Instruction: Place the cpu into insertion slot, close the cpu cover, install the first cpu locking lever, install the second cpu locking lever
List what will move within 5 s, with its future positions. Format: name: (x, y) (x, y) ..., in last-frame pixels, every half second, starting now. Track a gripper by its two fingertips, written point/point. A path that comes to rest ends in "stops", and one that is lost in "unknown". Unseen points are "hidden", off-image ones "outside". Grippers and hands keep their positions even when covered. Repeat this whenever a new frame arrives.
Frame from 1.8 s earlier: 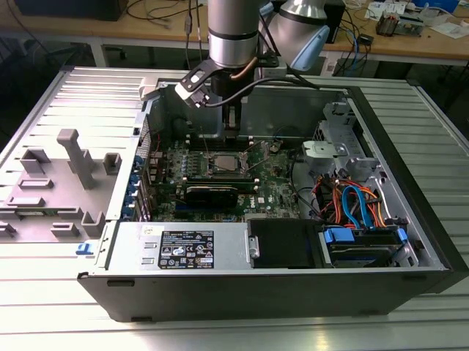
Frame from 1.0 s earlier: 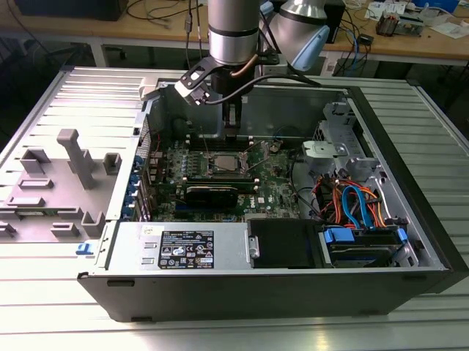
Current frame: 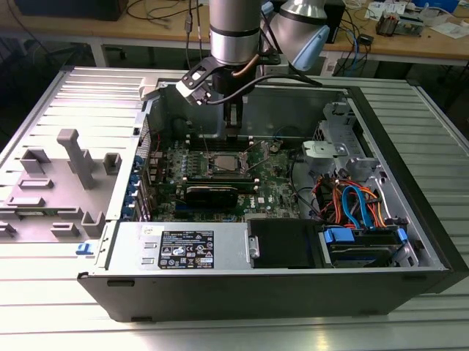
gripper: (231, 142)/(231, 142) (237, 142)/(237, 142) (240, 142)/(240, 142) stops

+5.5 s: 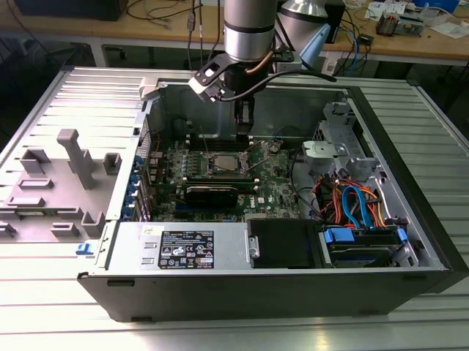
gripper: (241, 140)/(241, 140) (244, 140)/(244, 140) (246, 140)/(246, 140) (246, 140)/(246, 140) (247, 140)/(247, 140) (247, 140)/(247, 140) (249, 140)/(249, 140) (251, 140)/(251, 140) stops

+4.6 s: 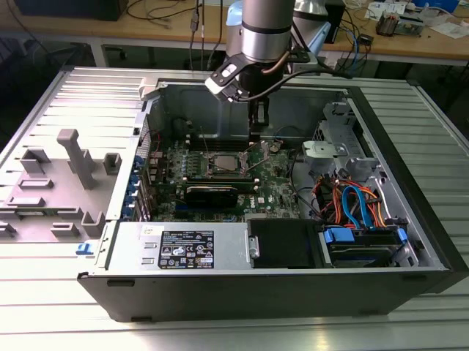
gripper: (254, 140)/(254, 140) (255, 140)/(255, 140) (255, 140)/(255, 140) (256, 140)/(256, 140) (257, 140)/(257, 140) (259, 140)/(259, 140) (261, 140)/(261, 140) (263, 140)/(263, 140) (265, 140)/(264, 140) stops

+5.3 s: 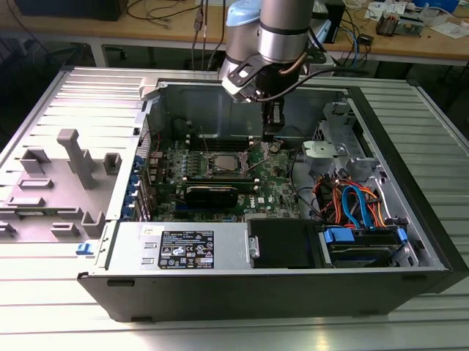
gripper: (267, 140)/(267, 140) (269, 140)/(269, 140) (270, 140)/(270, 140) (271, 140)/(271, 140) (272, 140)/(272, 140) (272, 140)/(272, 140) (276, 142)/(276, 141) (276, 144)/(276, 144) (276, 148)/(276, 148) (275, 150)/(275, 150) (274, 151)/(274, 151)

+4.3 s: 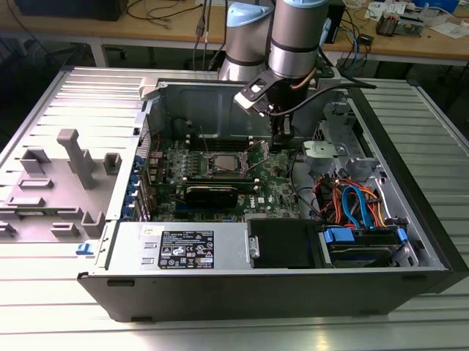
gripper: (275, 149)/(275, 149) (274, 151)/(274, 151) (272, 151)/(272, 151) (271, 151)/(271, 151) (265, 149)/(265, 149) (264, 149)/(264, 149) stops

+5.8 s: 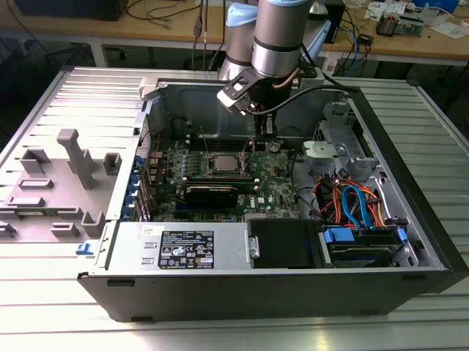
metal CPU cover: (248, 152) (247, 152) (246, 152) (245, 152) (245, 152) (244, 152) (243, 152) (239, 155) (235, 157) (230, 160) (226, 162)
gripper: (259, 149)/(259, 149) (258, 149)/(258, 149) (257, 149)/(257, 149) (256, 149)/(256, 149) (255, 149)/(255, 149) (253, 149)/(253, 149) (252, 149)/(252, 149) (251, 149)/(251, 149) (250, 149)/(250, 149) (249, 149)/(249, 149) (246, 149)/(246, 149)

